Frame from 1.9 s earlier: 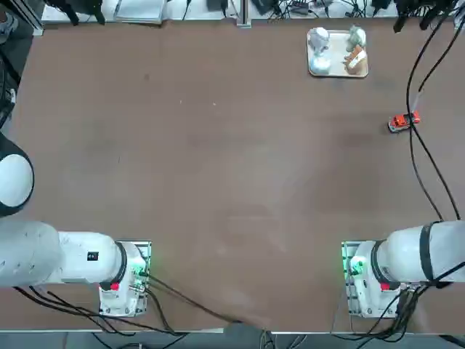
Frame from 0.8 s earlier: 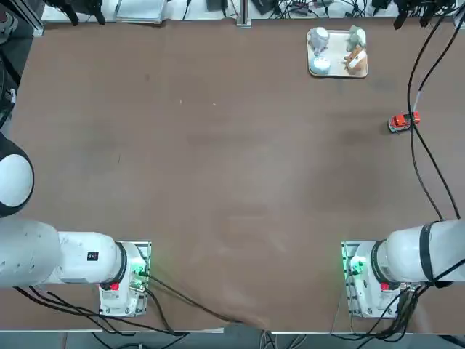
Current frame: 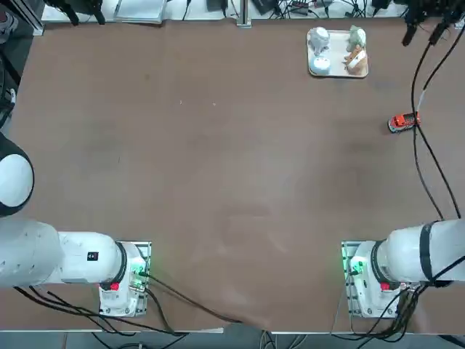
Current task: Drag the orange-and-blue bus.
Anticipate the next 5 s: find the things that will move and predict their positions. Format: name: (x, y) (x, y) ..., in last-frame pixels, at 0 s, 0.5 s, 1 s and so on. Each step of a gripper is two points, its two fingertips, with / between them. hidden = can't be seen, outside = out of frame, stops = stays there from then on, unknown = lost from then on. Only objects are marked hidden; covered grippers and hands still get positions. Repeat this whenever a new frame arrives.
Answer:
orange-and-blue toy bus: (404, 122) (404, 122) (404, 122) (404, 122) (404, 122) (404, 122) (404, 122) (404, 122) (404, 123) (402, 122) (389, 121)
right gripper: (405, 45)/(431, 44) (432, 60)/(460, 66) (426, 75)/(447, 89) (420, 88)/(435, 107) (415, 98)/(426, 118) (409, 105)/(418, 125) (404, 110)/(413, 130) (401, 113)/(409, 132) (401, 115)/(406, 131) (399, 114)/(404, 131) (387, 113)/(391, 130)

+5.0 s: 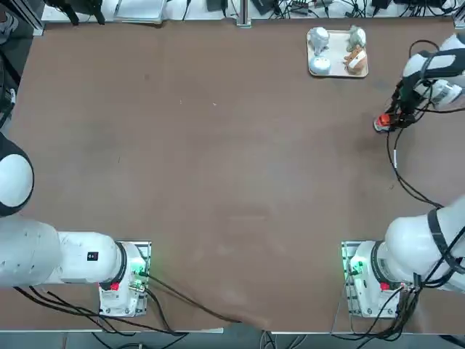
orange-and-blue toy bus: (389, 121) (368, 119) (360, 119) (343, 119) (325, 119) (308, 119) (300, 120) (292, 122) (283, 124) (272, 129) (267, 133)
right gripper: (387, 113)/(391, 130) (367, 111)/(370, 129) (360, 111)/(362, 128) (343, 111)/(344, 128) (326, 111)/(327, 128) (309, 111)/(310, 129) (301, 112)/(302, 130) (293, 114)/(293, 131) (283, 116)/(284, 134) (273, 121)/(274, 138) (267, 125)/(268, 142)

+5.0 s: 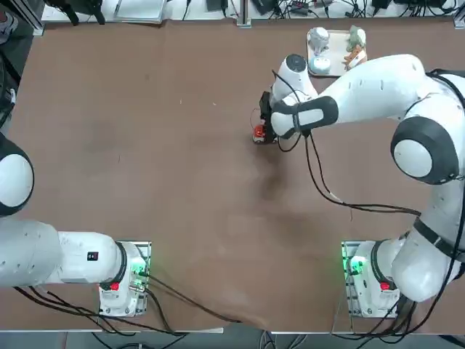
right gripper: (267, 125)/(268, 142) (267, 127)/(268, 145) (268, 115)/(268, 137) (280, 102)/(284, 122) (303, 86)/(315, 100) (327, 70)/(347, 77) (361, 57)/(386, 61) (407, 47)/(434, 51) (413, 43)/(439, 42) (405, 41)/(431, 37) (403, 42)/(428, 37)

